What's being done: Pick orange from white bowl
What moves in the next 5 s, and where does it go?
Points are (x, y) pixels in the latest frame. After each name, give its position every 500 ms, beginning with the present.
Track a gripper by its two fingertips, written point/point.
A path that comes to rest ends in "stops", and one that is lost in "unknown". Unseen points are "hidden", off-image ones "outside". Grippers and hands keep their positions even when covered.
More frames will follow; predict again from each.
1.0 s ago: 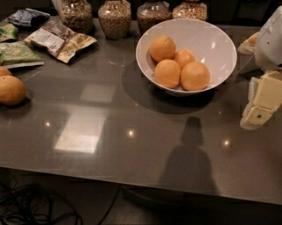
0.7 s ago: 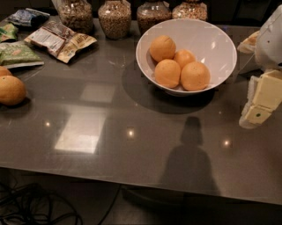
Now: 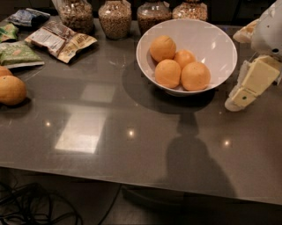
robot gripper with cream fingers: (230, 107)/(235, 37) (208, 82)/(226, 31) (200, 73)/(224, 30) (197, 73)/(224, 33) (189, 75)/(223, 42) (194, 76)/(226, 51) (196, 79)/(225, 59) (194, 83)/(222, 65) (187, 87)/(215, 69) (184, 88)/(209, 71) (184, 88)/(205, 72)

